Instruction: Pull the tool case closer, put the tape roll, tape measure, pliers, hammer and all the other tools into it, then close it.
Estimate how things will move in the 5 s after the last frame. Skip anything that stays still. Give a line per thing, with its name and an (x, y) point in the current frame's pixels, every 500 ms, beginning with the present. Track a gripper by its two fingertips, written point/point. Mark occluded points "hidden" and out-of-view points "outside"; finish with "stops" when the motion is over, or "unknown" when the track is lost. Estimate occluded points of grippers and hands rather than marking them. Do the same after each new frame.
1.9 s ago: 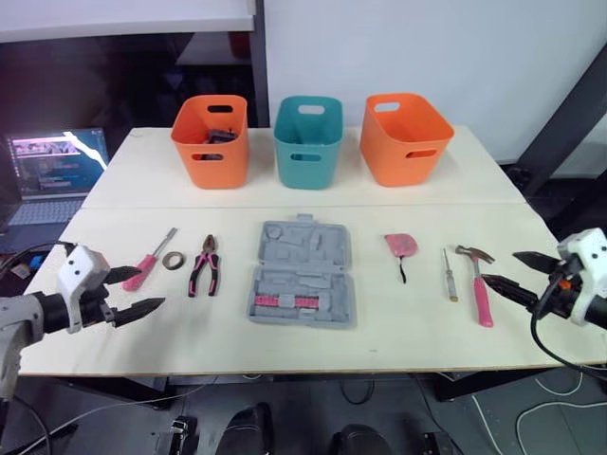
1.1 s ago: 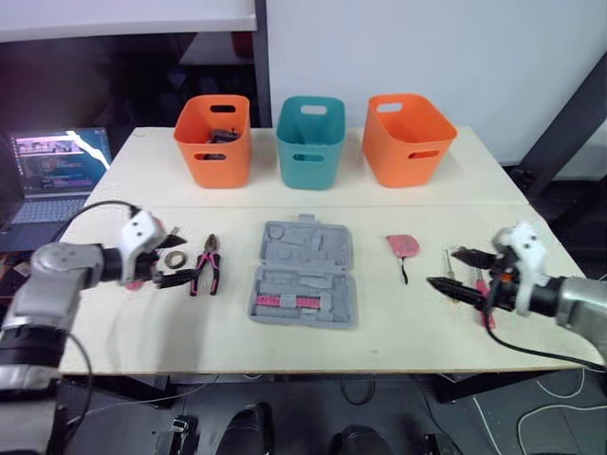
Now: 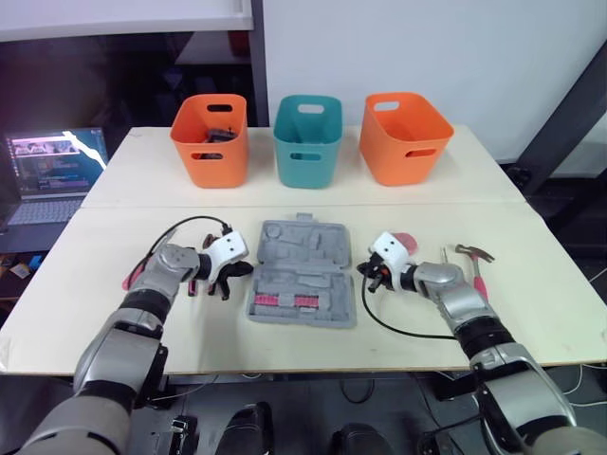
grey tool case: (303, 273) (308, 273) (310, 276) (313, 281) (318, 298) (318, 314) (318, 323) (319, 328) stops
left gripper: (249, 265)/(254, 270) (256, 268)/(261, 272) (263, 268)/(267, 271) (270, 272)/(272, 274) (273, 290)/(275, 291) (270, 304)/(272, 306) (271, 314)/(272, 316) (272, 318)/(274, 320) (272, 318)/(274, 320) (234, 285)/(237, 288) (136, 259)/(157, 279)
right gripper: (361, 264)/(357, 268) (349, 267)/(345, 269) (350, 270)/(347, 272) (352, 276)/(351, 278) (358, 291)/(357, 293) (359, 306)/(357, 308) (362, 314)/(360, 316) (363, 319)/(361, 321) (369, 320)/(366, 322) (416, 305)/(412, 307) (511, 307)/(485, 322)

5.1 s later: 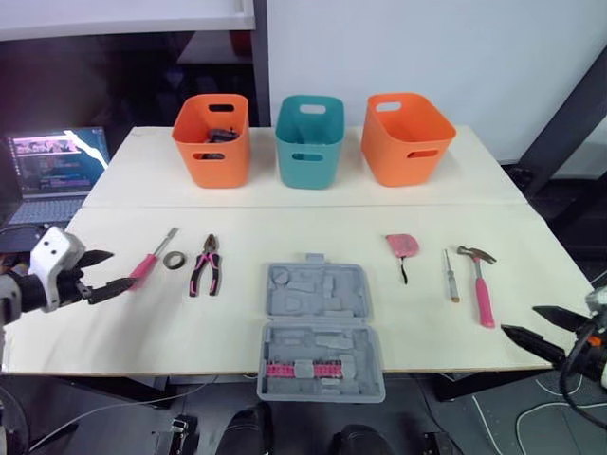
dark tape roll: (175, 260) (159, 267) (164, 264) (164, 263) (165, 262) (169, 260) (174, 258) (239, 259) (278, 261) (278, 266) (279, 270)
pink and black pliers: (207, 265) (193, 271) (198, 268) (197, 268) (198, 268) (201, 267) stops
left gripper: (114, 254)/(138, 279) (101, 270)/(129, 295) (114, 276)/(147, 293) (149, 260)/(171, 269) (169, 249)/(182, 255) (172, 251)/(182, 257) (175, 254)/(182, 260) (242, 255)/(247, 263) (282, 257)/(287, 266) (284, 261)/(288, 269) (285, 265)/(289, 272)
right gripper: (532, 308)/(501, 326) (475, 245)/(449, 273) (412, 231)/(395, 268) (389, 231)/(374, 269) (393, 233)/(377, 270) (399, 230)/(381, 267) (405, 227)/(385, 264) (404, 233)/(383, 270) (403, 236)/(381, 273) stops

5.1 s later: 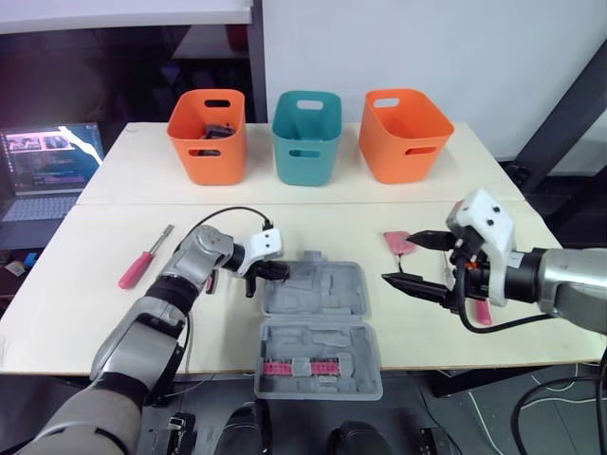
left gripper: (285, 265)/(289, 273) (286, 263)/(291, 272) (287, 261)/(292, 272) (287, 259)/(292, 270) (285, 259)/(288, 266) (284, 257)/(288, 268) (284, 266)/(288, 276) (277, 258)/(283, 270) (188, 247)/(204, 263) (108, 254)/(139, 274) (179, 230)/(198, 260)
right gripper: (405, 239)/(381, 276) (404, 239)/(380, 276) (403, 239)/(379, 276) (402, 238)/(378, 275) (403, 237)/(378, 273) (403, 236)/(378, 272) (405, 236)/(380, 272) (413, 233)/(386, 270) (455, 267)/(424, 296) (488, 303)/(453, 323) (472, 275)/(437, 297)

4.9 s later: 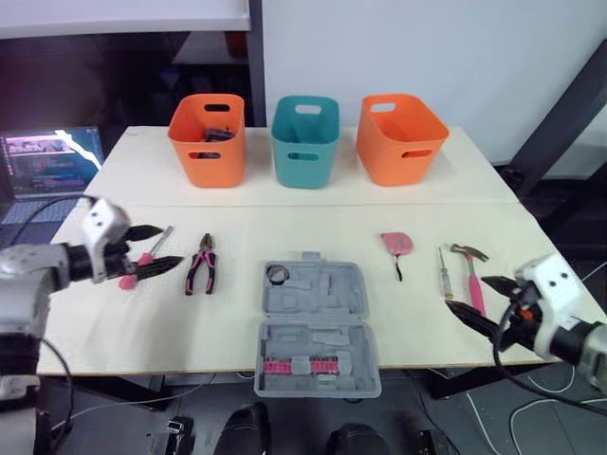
pink tape measure: (397, 243) (397, 243) (397, 243) (397, 243) (396, 242) (399, 277) (400, 307) (397, 313) stops
left gripper: (163, 230)/(185, 258) (243, 227)/(251, 267) (229, 243)/(242, 280) (223, 240)/(240, 276) (224, 236)/(241, 273) (243, 243)/(258, 280) (260, 248)/(272, 286) (263, 249)/(274, 287) (267, 255)/(274, 296) (262, 265)/(268, 309) (255, 276)/(261, 322)
right gripper: (480, 278)/(445, 301) (442, 266)/(407, 280) (424, 259)/(399, 267) (403, 262)/(386, 264) (398, 263)/(391, 264) (399, 298)/(392, 301) (399, 329)/(392, 332) (394, 337)/(383, 341) (440, 309)/(414, 333) (432, 297)/(415, 330) (406, 292)/(406, 330)

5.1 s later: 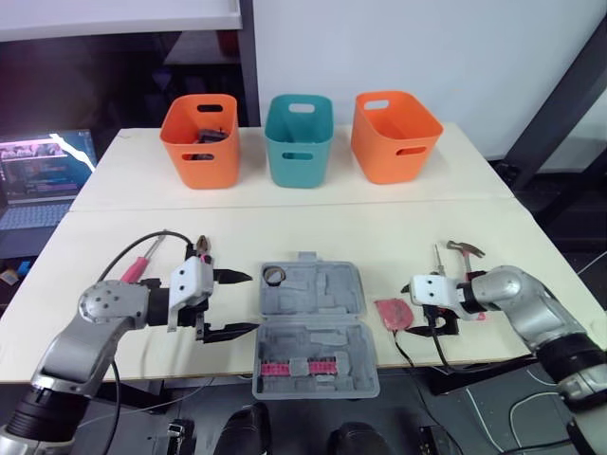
pink tape measure: (395, 314) (391, 309) (387, 300) (369, 292) (352, 284) (334, 276) stops
left gripper: (253, 279)/(260, 325) (251, 276)/(258, 322) (249, 281)/(254, 327) (245, 283)/(253, 328) (242, 285)/(251, 329) (239, 287)/(249, 330) (240, 285)/(250, 328) (241, 283)/(251, 326) (236, 279)/(247, 320) (210, 266)/(226, 301) (183, 252)/(204, 282)
right gripper: (401, 291)/(404, 330) (385, 290)/(382, 326) (388, 286)/(379, 317) (371, 280)/(364, 307) (354, 273)/(348, 298) (337, 266)/(333, 289) (337, 262)/(333, 282) (337, 258)/(333, 274) (343, 254)/(337, 268) (376, 252)/(361, 269) (408, 250)/(384, 270)

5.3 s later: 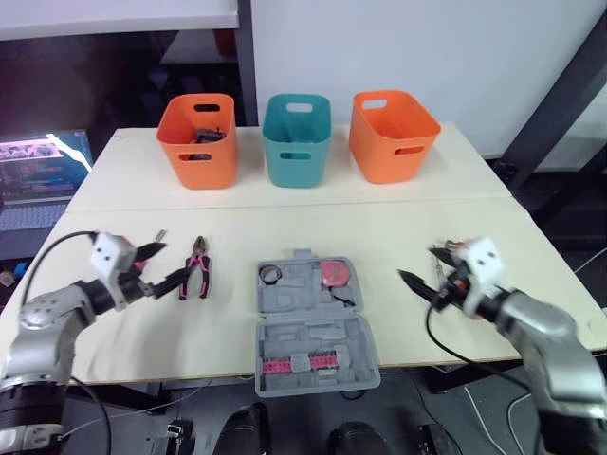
pink and black pliers: (196, 268) (198, 268) (200, 267) (201, 266) (201, 266) (202, 264) (205, 257) (209, 250) (221, 249) (248, 257) (275, 264)
left gripper: (167, 245)/(192, 270) (148, 259)/(179, 279) (129, 274)/(166, 288) (131, 281)/(170, 288) (178, 254)/(201, 256) (206, 237)/(220, 237) (207, 236)/(221, 237) (207, 235)/(222, 238) (220, 237)/(232, 244) (252, 243)/(257, 259) (283, 250)/(283, 274)
right gripper: (428, 249)/(397, 270) (406, 244)/(380, 271) (384, 239)/(363, 271) (361, 234)/(347, 272) (362, 225)/(344, 263) (363, 219)/(343, 256) (366, 217)/(345, 253) (369, 215)/(346, 250) (363, 220)/(343, 252) (344, 233)/(333, 262) (325, 246)/(322, 272)

